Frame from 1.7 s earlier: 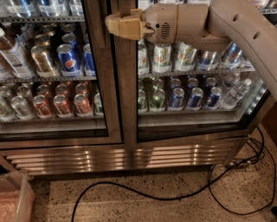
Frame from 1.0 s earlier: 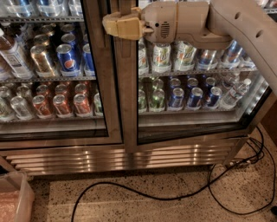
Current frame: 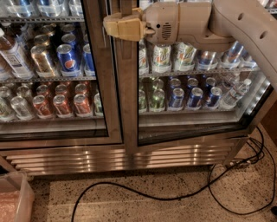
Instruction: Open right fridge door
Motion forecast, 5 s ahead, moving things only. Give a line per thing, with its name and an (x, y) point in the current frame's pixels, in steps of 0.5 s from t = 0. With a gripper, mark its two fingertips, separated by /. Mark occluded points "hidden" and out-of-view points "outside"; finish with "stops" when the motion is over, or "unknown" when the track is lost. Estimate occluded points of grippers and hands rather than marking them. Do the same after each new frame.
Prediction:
gripper: (104, 26)/(105, 21) (105, 27)/(105, 22) (105, 26)/(106, 22) (105, 26)/(106, 21) (106, 27)/(106, 22) (106, 28)/(107, 22) (106, 27)/(107, 22) (107, 28)/(108, 23) (108, 29)/(109, 23) (110, 30)/(111, 25) (111, 31)/(113, 26)

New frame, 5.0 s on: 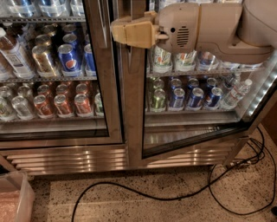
gripper: (111, 31)/(113, 26) (113, 32)/(114, 26) (115, 33)/(116, 27) (116, 34)/(117, 28) (116, 34)/(117, 28) (106, 46)/(117, 26) (105, 52)/(117, 25) (105, 54)/(117, 26) stops

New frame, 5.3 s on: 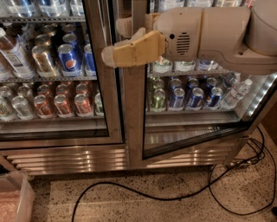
gripper: (103, 56)/(117, 26) (103, 57)/(118, 27) (103, 58)/(119, 28) (104, 59)/(121, 29) (107, 60)/(124, 32) (107, 61)/(125, 33) (106, 63)/(126, 35) (103, 64)/(124, 35) (103, 67)/(126, 38) stops

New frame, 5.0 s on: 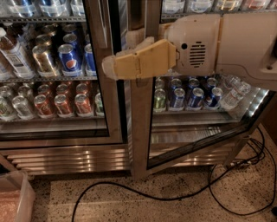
gripper: (103, 67)/(126, 39) (103, 67)/(127, 39) (102, 68)/(127, 40) (102, 69)/(129, 42) (102, 71)/(130, 43) (102, 72)/(132, 44) (102, 72)/(132, 44) (103, 72)/(133, 45) (103, 73)/(134, 46) stops

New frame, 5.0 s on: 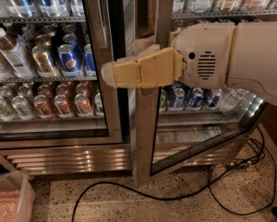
gripper: (103, 74)/(135, 48) (103, 74)/(135, 48) (103, 74)/(135, 48) (107, 77)/(137, 51) (108, 77)/(139, 52) (109, 77)/(140, 52) (112, 78)/(143, 54) (112, 78)/(143, 55) (109, 77)/(142, 54) (109, 78)/(142, 54) (113, 83)/(146, 58)

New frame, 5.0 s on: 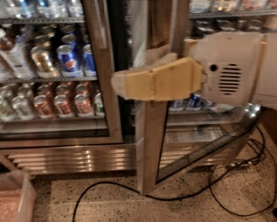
gripper: (113, 83)/(146, 58) (111, 84)/(145, 57) (113, 86)/(148, 59) (120, 91)/(155, 63) (121, 93)/(156, 64) (119, 93)/(156, 64) (116, 91)/(155, 63) (117, 91)/(155, 63) (121, 90)/(155, 66) stops

